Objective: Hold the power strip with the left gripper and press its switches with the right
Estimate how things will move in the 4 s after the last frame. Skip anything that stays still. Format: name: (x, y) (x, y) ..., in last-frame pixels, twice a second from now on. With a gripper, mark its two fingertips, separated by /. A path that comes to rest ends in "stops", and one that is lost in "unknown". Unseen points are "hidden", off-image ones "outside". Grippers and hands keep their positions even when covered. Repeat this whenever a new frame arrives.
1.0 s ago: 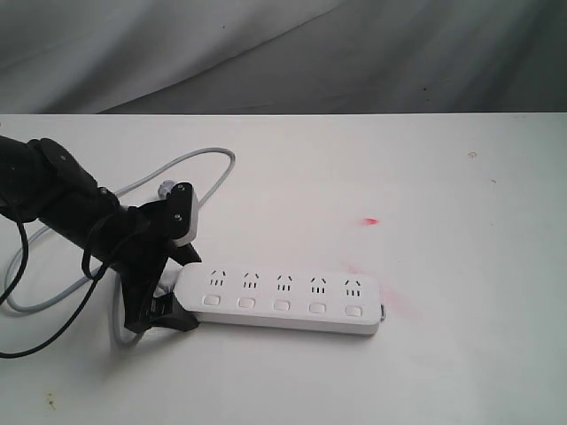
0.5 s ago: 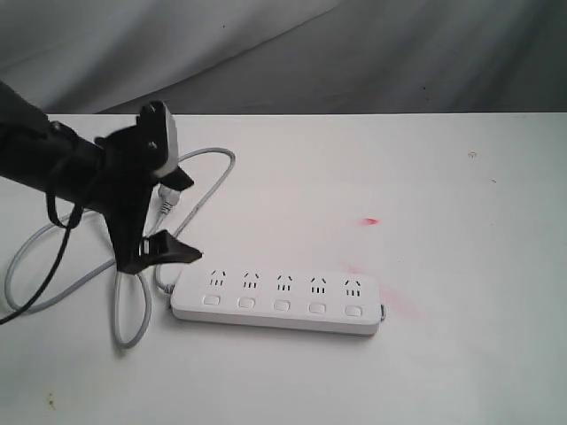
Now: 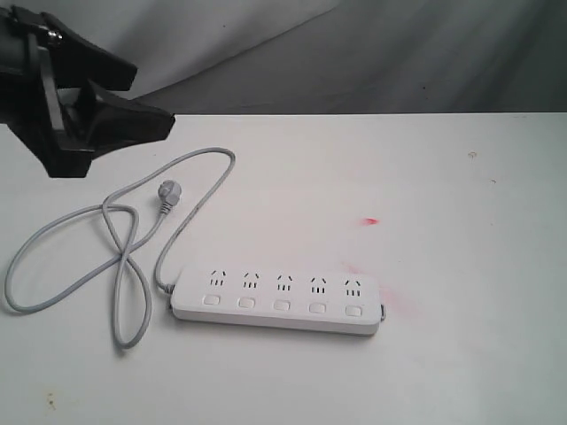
left black gripper: (173, 123)/(136, 73) (159, 175)/(161, 165) (162, 122)/(164, 112) outside outside outside outside outside outside

